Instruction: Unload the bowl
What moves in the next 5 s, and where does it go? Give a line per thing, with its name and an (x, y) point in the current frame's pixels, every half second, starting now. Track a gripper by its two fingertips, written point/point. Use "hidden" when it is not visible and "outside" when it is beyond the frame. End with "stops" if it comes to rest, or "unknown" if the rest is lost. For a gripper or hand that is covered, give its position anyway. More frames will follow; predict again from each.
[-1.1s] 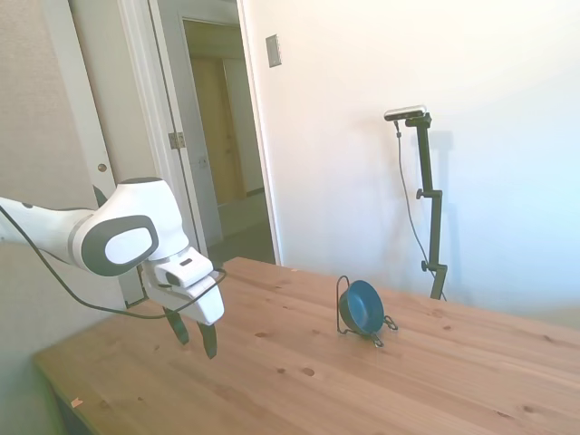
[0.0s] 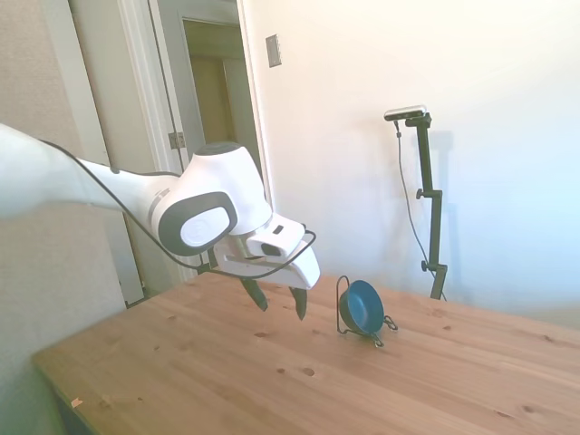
blue bowl: (362, 308) (362, 308) (362, 308) (362, 308) (362, 308) (362, 308) (362, 308) (362, 308) (364, 307) (368, 300) (336, 303)
gripper: (300, 316)/(266, 308) (352, 305)/(316, 299) (372, 302)/(335, 299) (366, 298)/(331, 297) (365, 305)/(331, 305) (358, 303)/(326, 305) (356, 304)/(328, 305) (348, 306)/(332, 305) (347, 306)/(347, 306) (349, 293)/(349, 293) (313, 290)/(313, 290)

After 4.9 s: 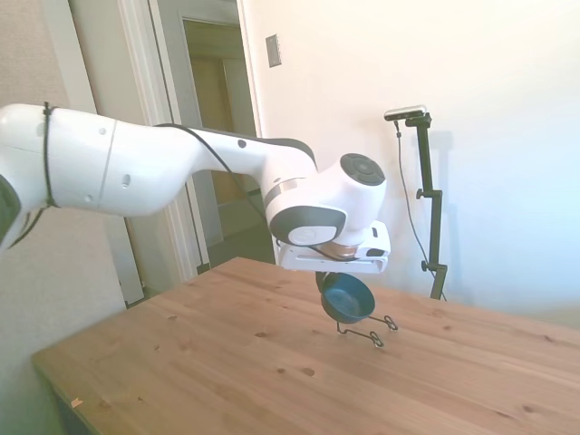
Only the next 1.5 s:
blue bowl: (347, 298) (301, 320) (287, 339) (287, 344)
gripper: (324, 289)/(324, 289) (274, 311)/(274, 311) (261, 330)/(261, 330) (266, 338)/(266, 338)

